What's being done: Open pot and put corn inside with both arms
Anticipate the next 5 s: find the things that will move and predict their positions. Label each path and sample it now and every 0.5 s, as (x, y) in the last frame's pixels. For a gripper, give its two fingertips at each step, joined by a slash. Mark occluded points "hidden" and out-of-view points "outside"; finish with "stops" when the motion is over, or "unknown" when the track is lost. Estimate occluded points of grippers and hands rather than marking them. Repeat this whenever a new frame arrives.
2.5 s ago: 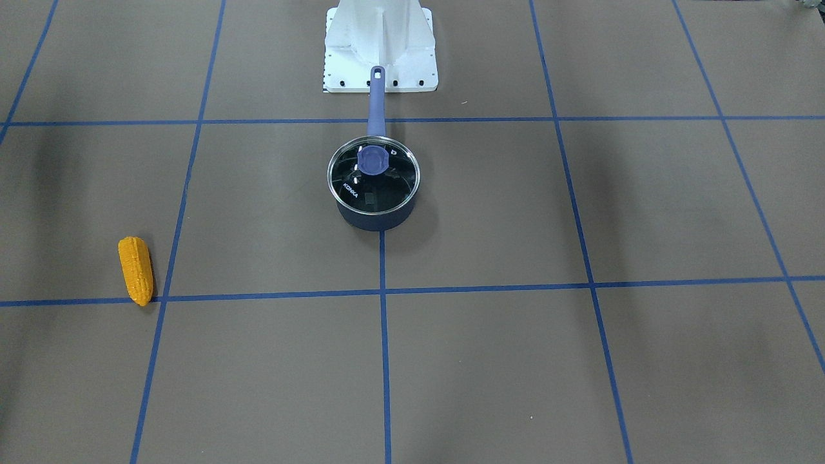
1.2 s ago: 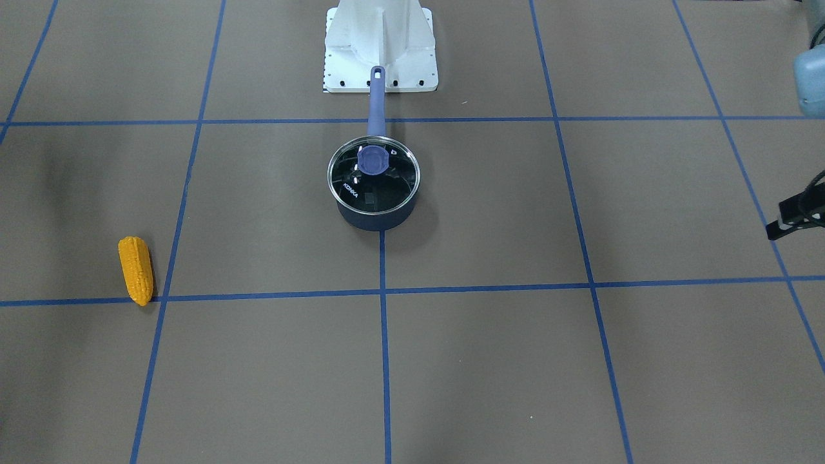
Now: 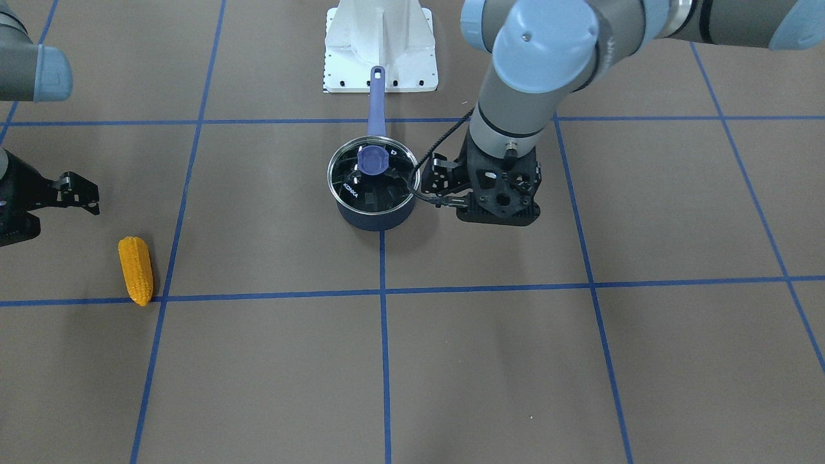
robot's left gripper: (497, 208)/(440, 203) (444, 198)/(390, 190) (428, 192)/(376, 183) (417, 182)/(367, 173) (407, 170)/(357, 162) (407, 166)/(359, 159) (406, 165)/(359, 158) (406, 165)/(359, 158) (407, 166)/(359, 159) (404, 164)/(358, 156) (398, 166)/(353, 158)
robot's right gripper: (92, 207)/(36, 220) (128, 217)/(74, 229) (140, 223)/(88, 236) (144, 229)/(94, 243) (149, 236)/(101, 251) (154, 237)/(107, 252) (157, 236)/(115, 250) (160, 238)/(122, 251) (152, 244)/(125, 252) (147, 246)/(127, 253) (144, 249)/(123, 256)

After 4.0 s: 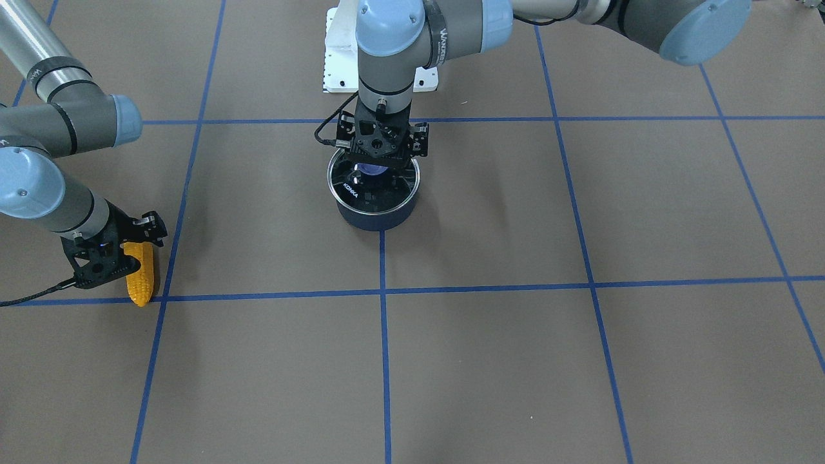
yellow corn cob: (135, 271) (135, 274) (134, 277) (143, 277) (161, 274) (206, 257) (254, 239) (313, 213) (369, 189) stops
glass lid with blue knob: (374, 174) (374, 174) (374, 174) (374, 174) (374, 174) (382, 177) (392, 180) (456, 202) (520, 223) (564, 226) (609, 229)
robot's left gripper: (407, 166)/(359, 158) (405, 164)/(358, 157) (399, 166)/(353, 157) (394, 167)/(354, 159) (388, 166)/(359, 161) (389, 163)/(358, 156) (432, 178)/(400, 170) (500, 202)/(468, 193) (563, 219)/(530, 208) (612, 227)/(579, 216) (647, 224)/(616, 213)
robot's right gripper: (153, 243)/(125, 253) (148, 246)/(128, 253) (144, 249)/(124, 255) (149, 249)/(128, 256) (170, 243)/(147, 250) (217, 227)/(196, 235) (284, 202)/(263, 210) (344, 176)/(325, 185) (375, 160)/(357, 170) (382, 151)/(359, 165) (392, 137)/(352, 164)

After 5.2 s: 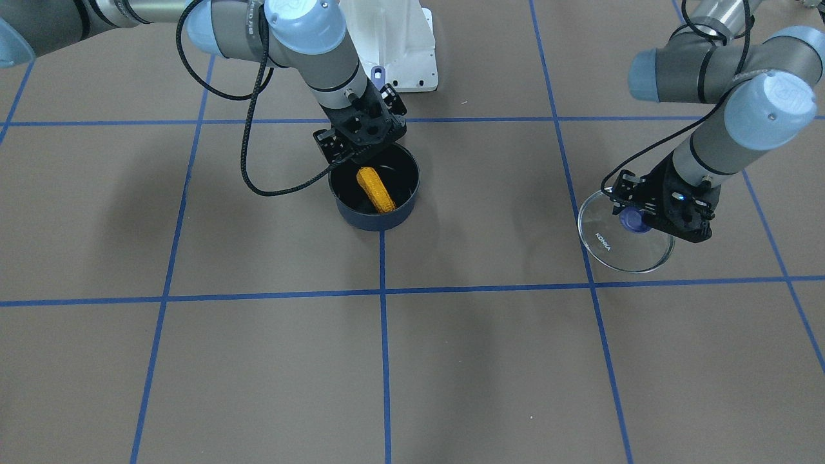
glass lid with blue knob: (627, 231) (627, 236) (627, 242) (627, 247) stops
robot's left gripper: (651, 227)/(621, 216) (651, 244)/(622, 233) (648, 243)/(620, 231) (651, 242)/(624, 230) (656, 242)/(626, 229) (672, 245)/(629, 227) (746, 253)/(696, 237) outside/(792, 225) outside/(824, 210) outside outside
robot's right gripper: (391, 137)/(350, 164) (386, 142)/(343, 169) (384, 144)/(340, 171) (382, 145)/(339, 172) (381, 146)/(337, 173) (378, 149)/(334, 175) (347, 168)/(299, 192) (249, 209)/(190, 224) (83, 237)/(15, 244) outside outside

